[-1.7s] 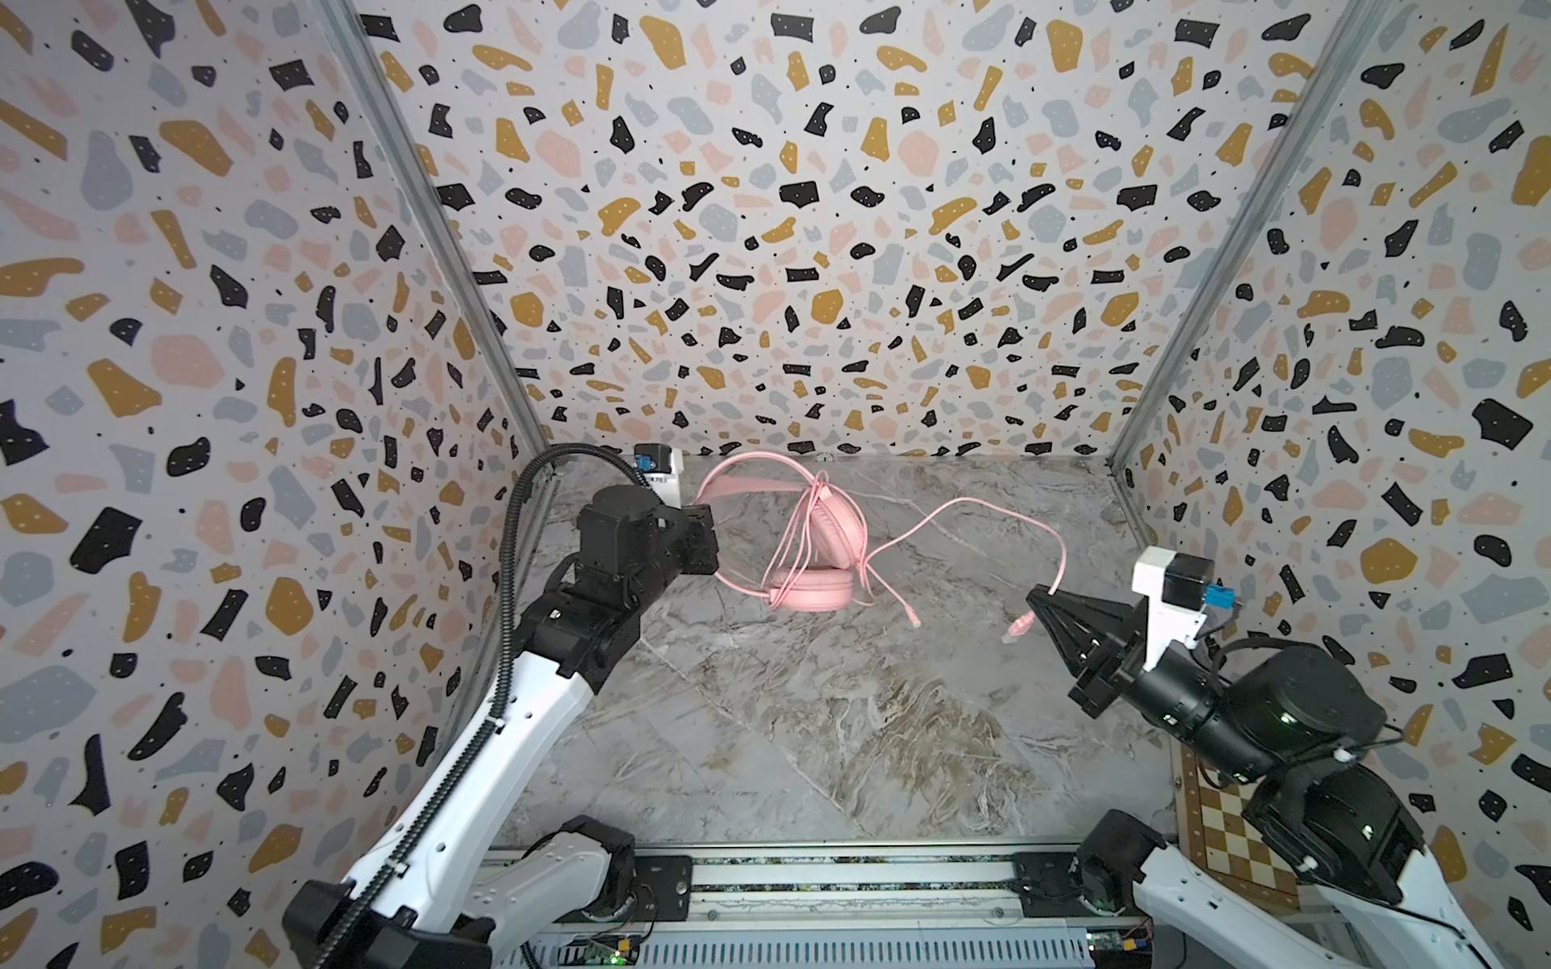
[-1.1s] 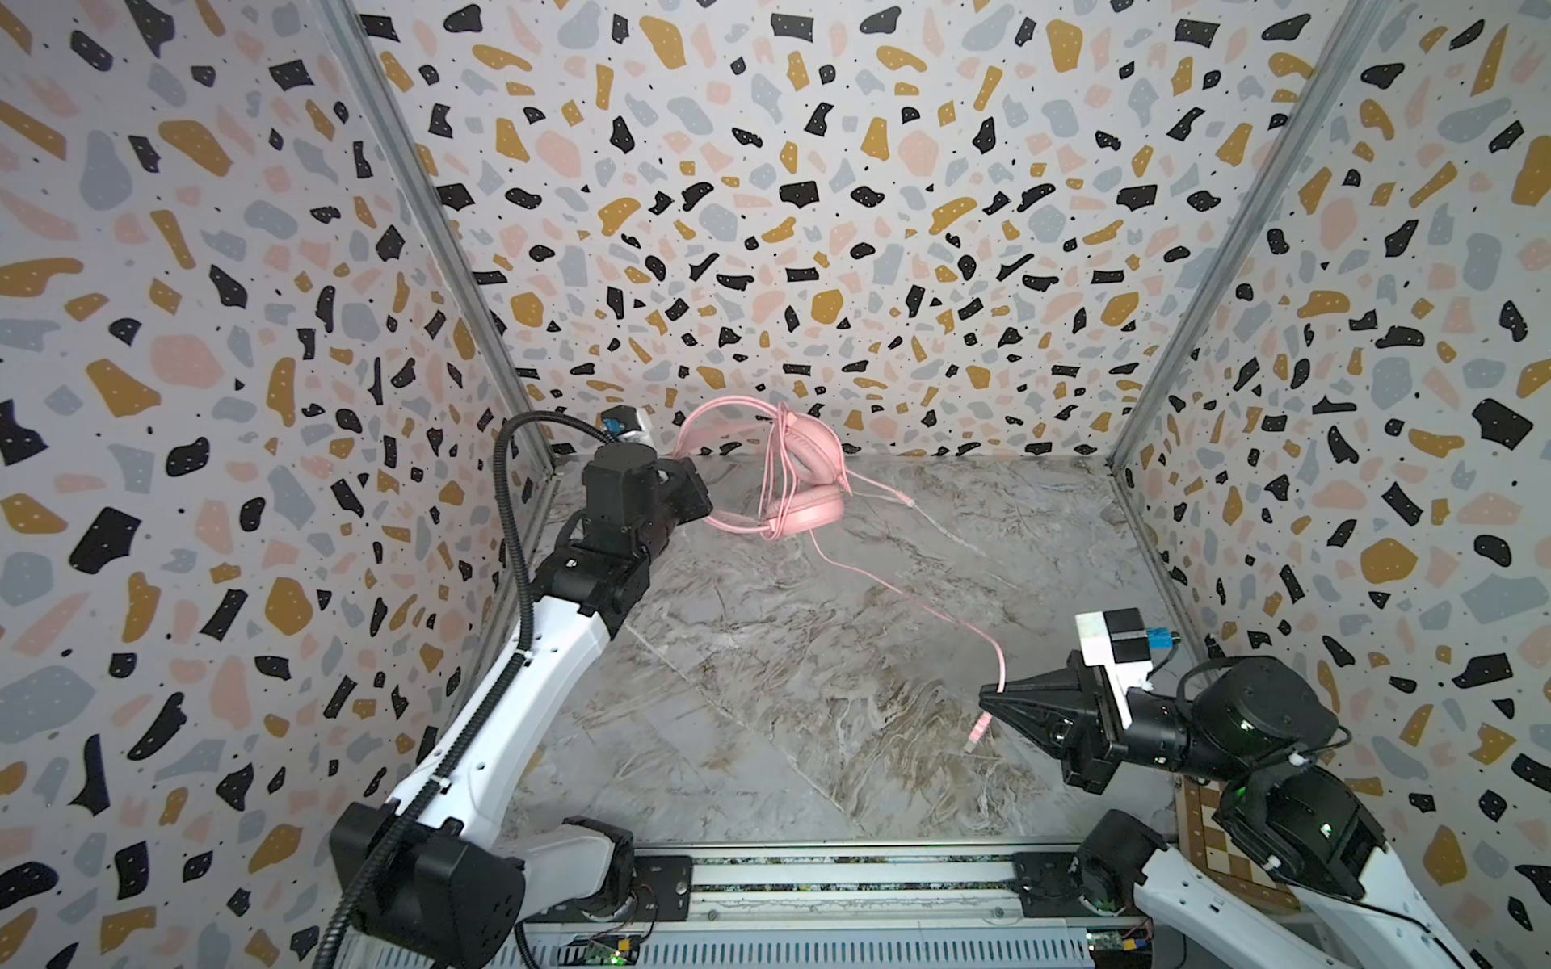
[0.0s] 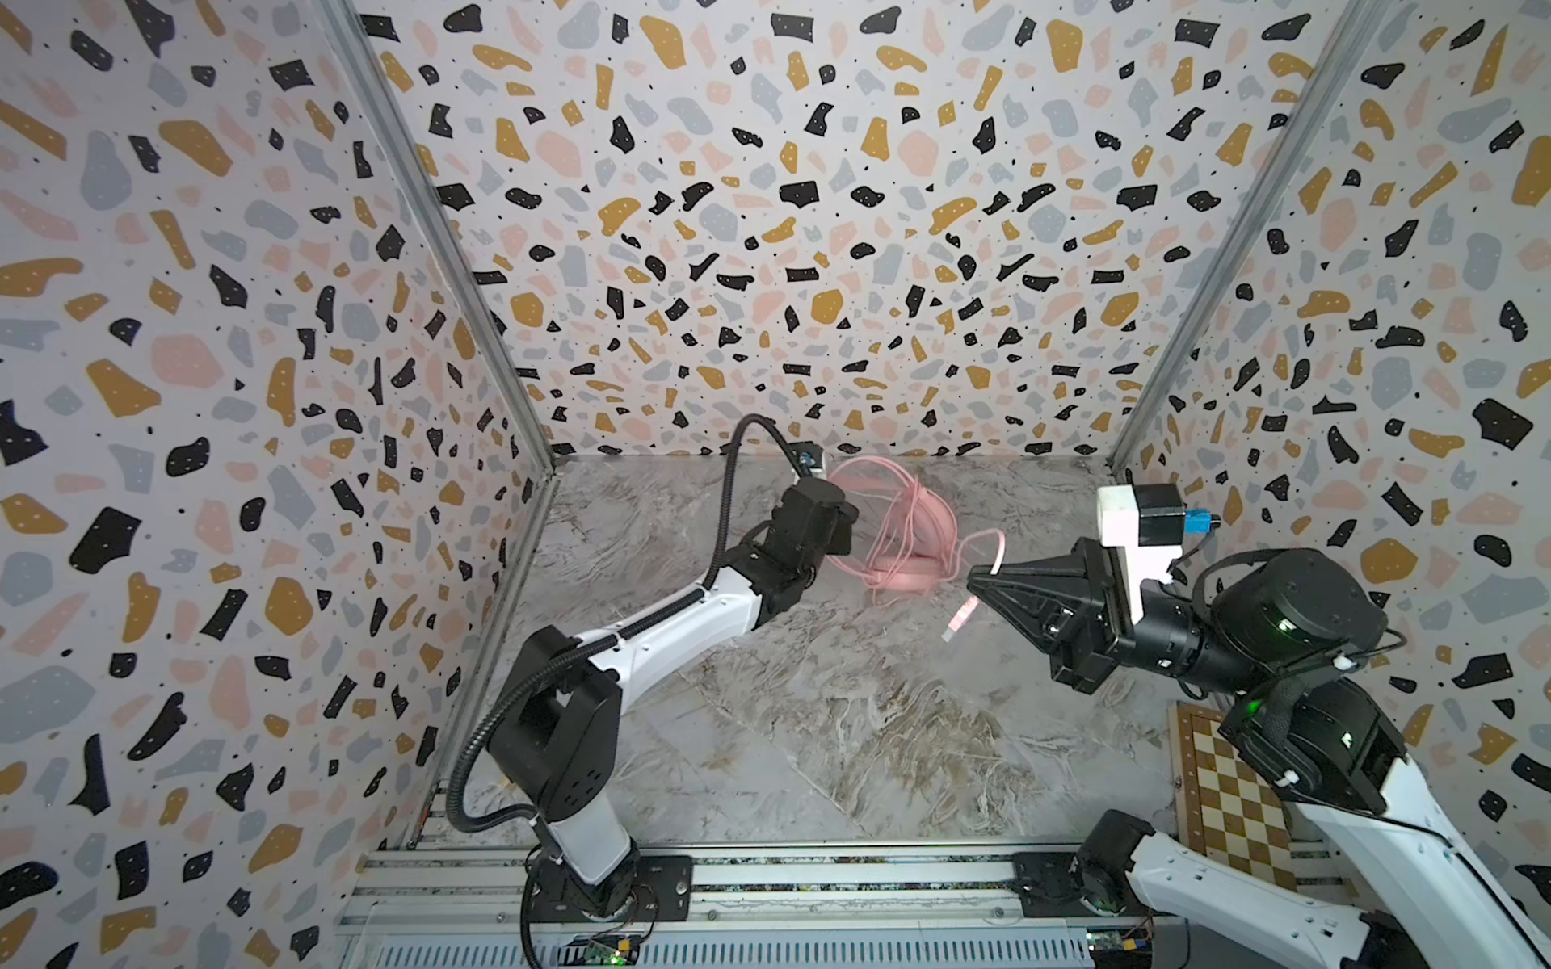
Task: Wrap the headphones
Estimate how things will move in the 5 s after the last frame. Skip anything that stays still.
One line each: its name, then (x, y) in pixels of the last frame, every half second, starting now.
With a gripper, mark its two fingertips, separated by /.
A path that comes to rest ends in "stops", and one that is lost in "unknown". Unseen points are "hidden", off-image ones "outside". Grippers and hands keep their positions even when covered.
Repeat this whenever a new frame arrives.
pink headphones with cable: (897, 528) (891, 597) (893, 646) (898, 689) (904, 648) (904, 599) (890, 582) (876, 569) (876, 553) stops
robot's left gripper: (824, 498)/(825, 498) (837, 549)/(837, 549) (804, 583)/(804, 584) (824, 611)/(824, 612) (815, 570)/(816, 571) (817, 557)/(817, 557) (801, 545)/(802, 545) (786, 544)/(787, 543) (785, 527)/(786, 527) stops
robot's right gripper: (961, 577)/(961, 574) (976, 444)/(978, 441) (995, 410)/(998, 408) (1005, 438)/(1007, 437) (1007, 472)/(1008, 472) (967, 508)/(968, 507) (933, 533)/(937, 532) (929, 560)/(932, 556) (907, 594)/(914, 582) (885, 584)/(901, 566) (892, 601)/(902, 583)

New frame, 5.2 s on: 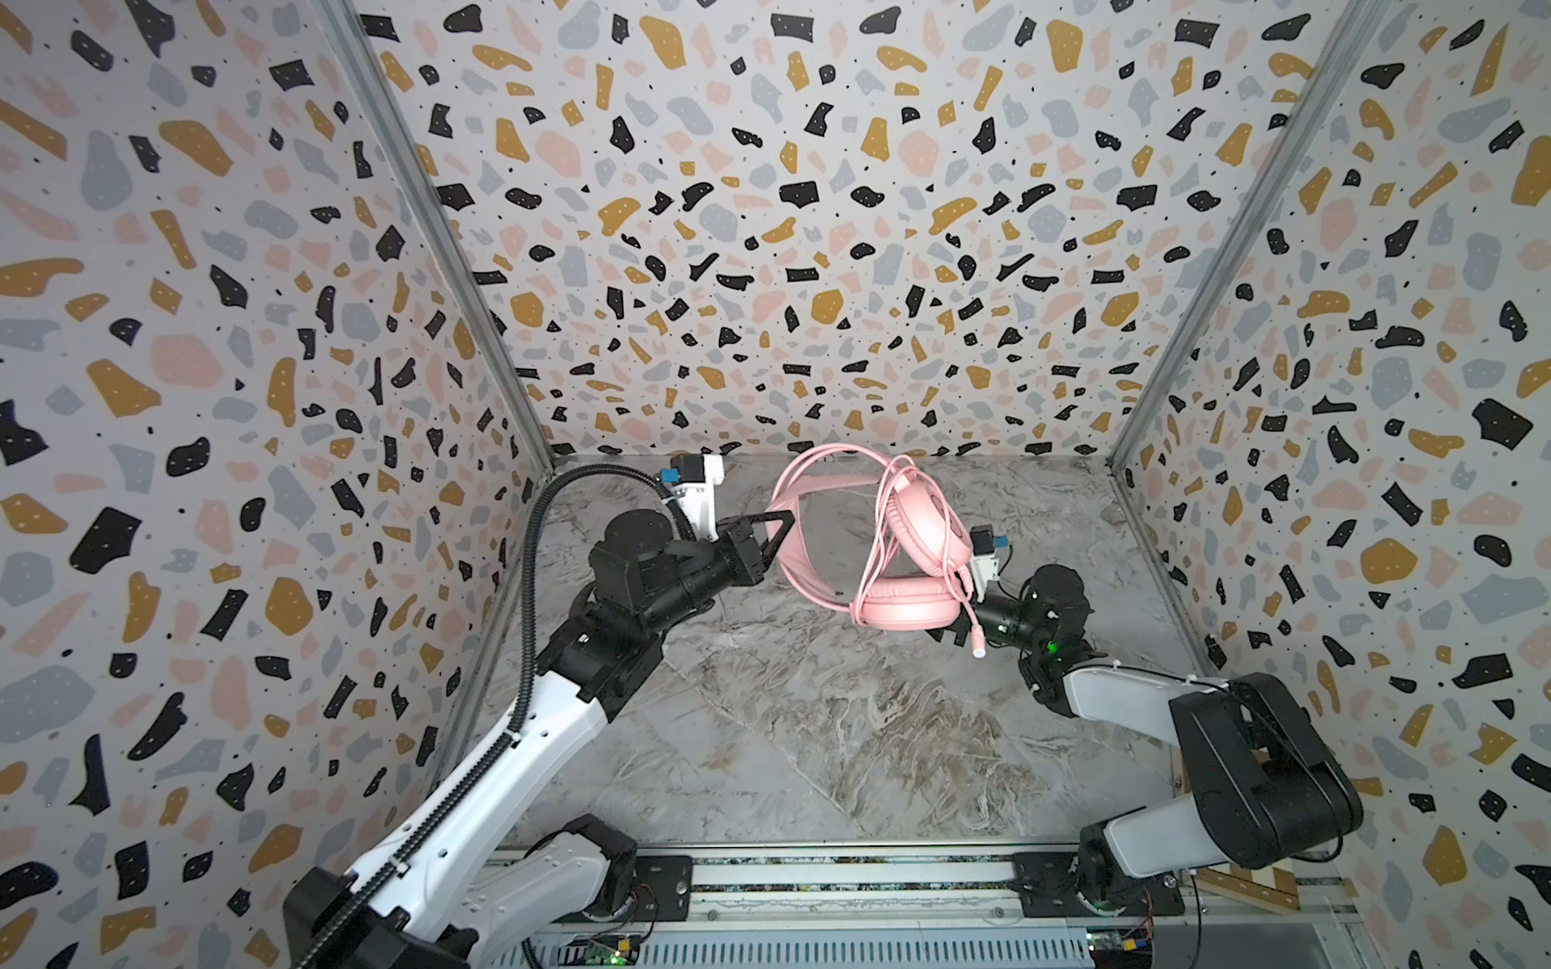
pink headphones with cable: (880, 543) (880, 543) (880, 543) (880, 546) (880, 547) (881, 544) (874, 540) (852, 534) (803, 528) stops
robot's left gripper: (790, 516)/(791, 516) (790, 517)/(791, 516) (791, 517)/(791, 517) (791, 519)/(792, 518) (792, 522)/(793, 521) (792, 516)/(793, 516) (792, 514)/(793, 514) (769, 522)/(770, 521) (715, 551)/(716, 550) stops
robot's right gripper: (895, 598)/(905, 580) (892, 580)/(914, 562) (888, 586)/(911, 566) (882, 594)/(903, 572) (898, 590)/(917, 571) (895, 592)/(911, 576) (880, 596)/(889, 585) (871, 614)/(872, 613) (847, 621)/(849, 620) (827, 632)/(828, 631) (809, 641)/(810, 640)

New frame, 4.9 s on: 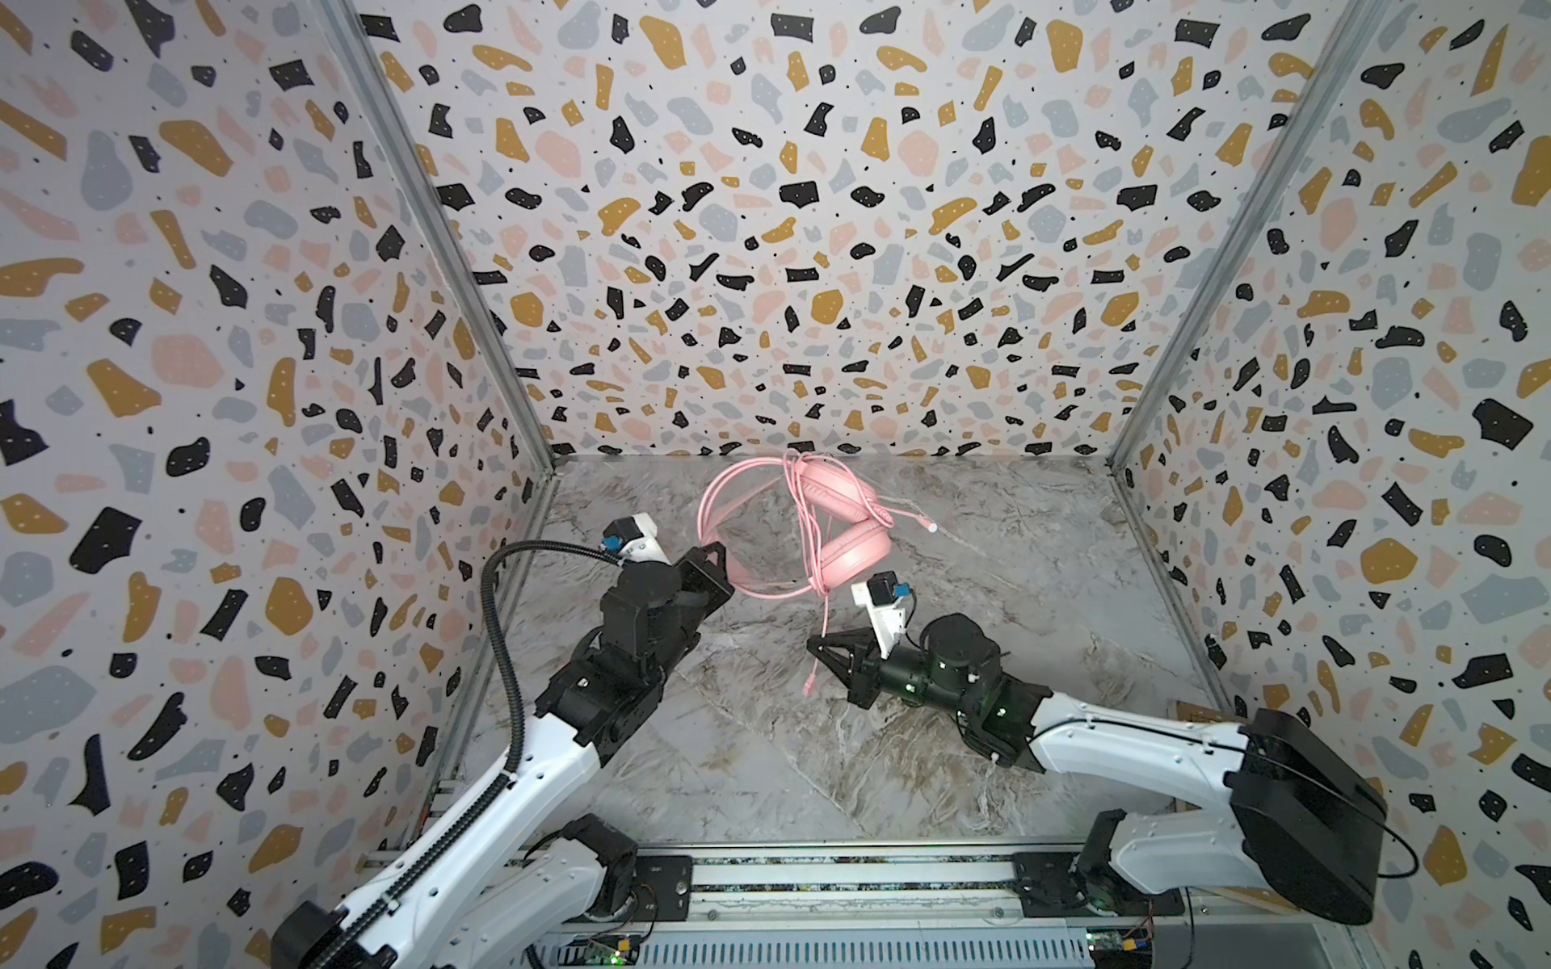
pink headphones with cable: (807, 523) (812, 547) (817, 584) (817, 610) (820, 641) (820, 654) (815, 634) (807, 612) (800, 594) stops
robot's left gripper: (720, 546)/(720, 545) (728, 563)/(728, 562) (741, 600)/(742, 599) (740, 628)/(741, 628) (756, 640)/(757, 640) (753, 649)/(754, 648) (745, 634)/(746, 634) (729, 604)/(729, 604) (728, 596)/(728, 596) (735, 592)/(741, 588) (724, 577)/(740, 568)
robot's right gripper: (809, 643)/(810, 642) (818, 626)/(819, 625) (832, 639)/(833, 639) (835, 647)/(837, 648) (834, 641)/(839, 645) (832, 632)/(839, 636) (842, 601)/(855, 596) (940, 582)/(961, 576) (954, 653)/(977, 645) stops

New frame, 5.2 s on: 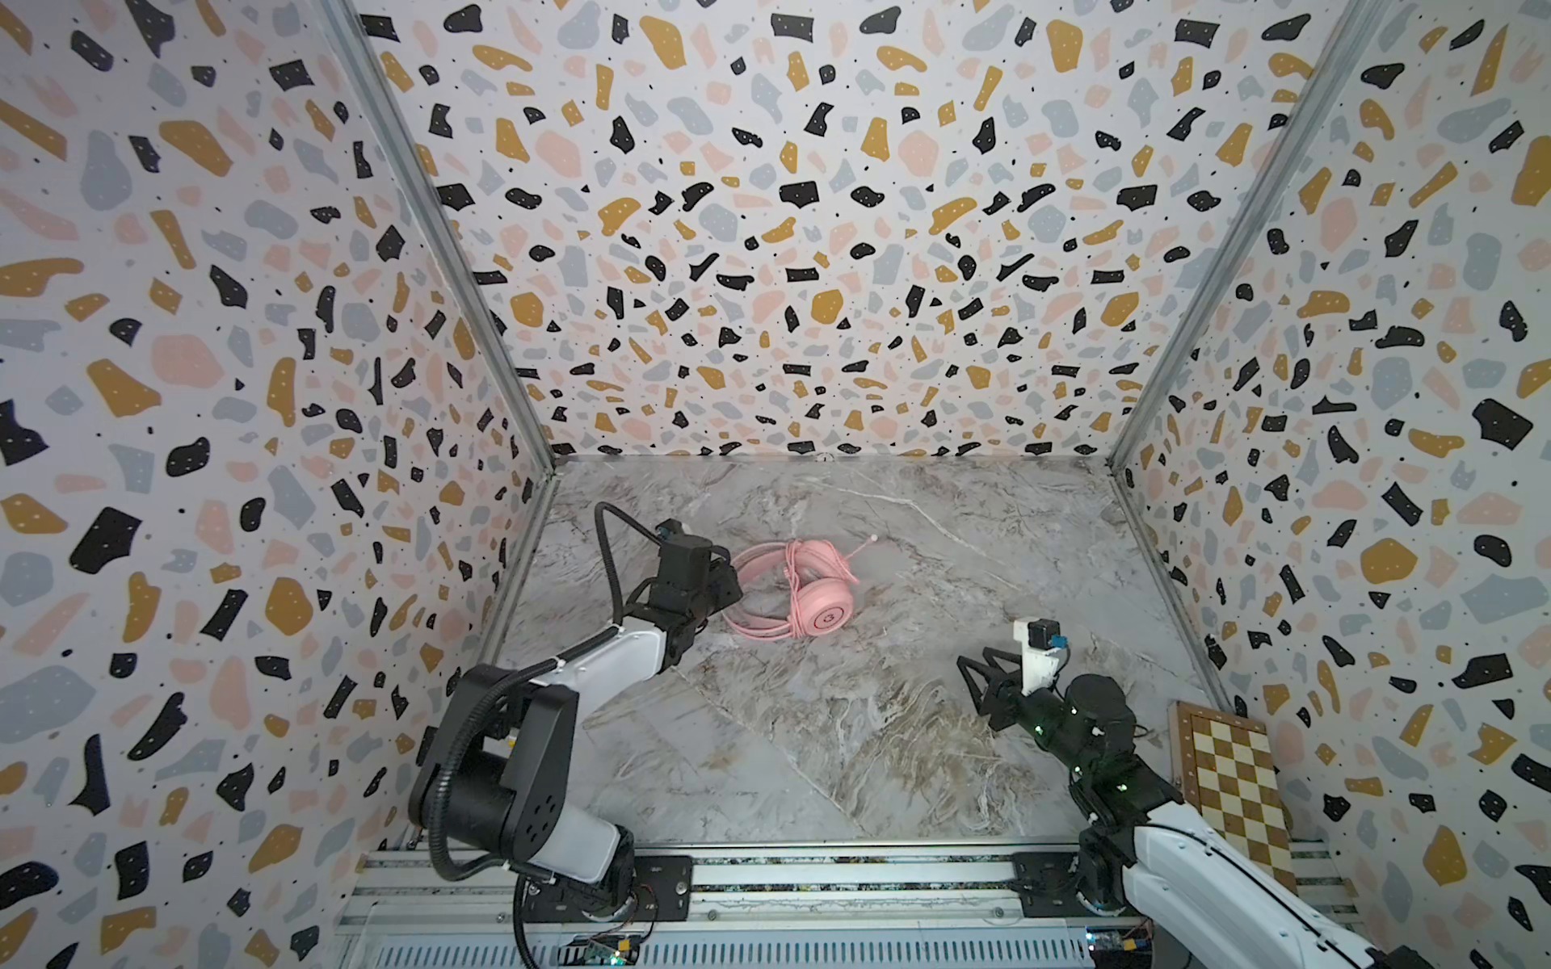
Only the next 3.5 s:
robot's left gripper: (709, 578)/(730, 567) (648, 579)/(675, 568) (540, 632)/(600, 594) (531, 656)/(591, 616) (547, 637)/(609, 607) stops
robot's right gripper: (958, 661)/(982, 653) (959, 661)/(983, 653) (960, 658)/(984, 651) (959, 660)/(983, 652) (966, 641)/(996, 635) (1029, 573)/(1078, 583) (1010, 610)/(1071, 608) (1003, 595)/(1064, 590)

